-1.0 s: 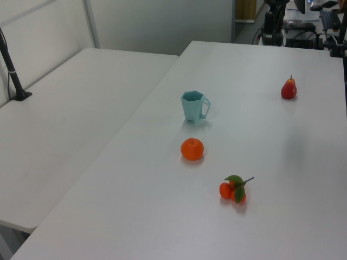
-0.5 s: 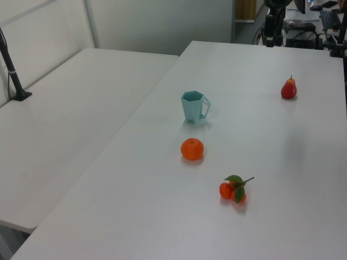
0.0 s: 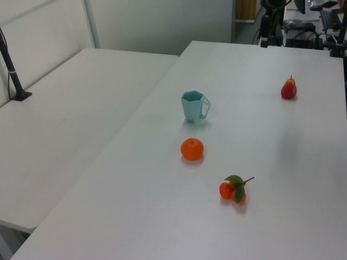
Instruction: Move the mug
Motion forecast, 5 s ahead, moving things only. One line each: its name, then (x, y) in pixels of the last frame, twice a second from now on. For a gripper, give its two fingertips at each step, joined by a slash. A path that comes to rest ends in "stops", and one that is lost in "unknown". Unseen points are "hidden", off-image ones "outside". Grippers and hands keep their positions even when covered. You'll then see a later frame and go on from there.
teal hexagonal mug: (195, 107) (195, 107) (195, 107) (195, 107) (195, 107) (190, 104) (201, 92) (230, 104) (245, 112) (249, 113) (249, 113)
gripper: (271, 36)/(264, 47) (248, 54)/(241, 65) (226, 81)/(221, 94) (215, 97)/(209, 110) (208, 108)/(204, 116) (204, 109)/(202, 112) (214, 95)/(212, 98) (251, 104)/(248, 107) (260, 114)/(258, 117) (270, 103)/(262, 115) (264, 49)/(254, 61)

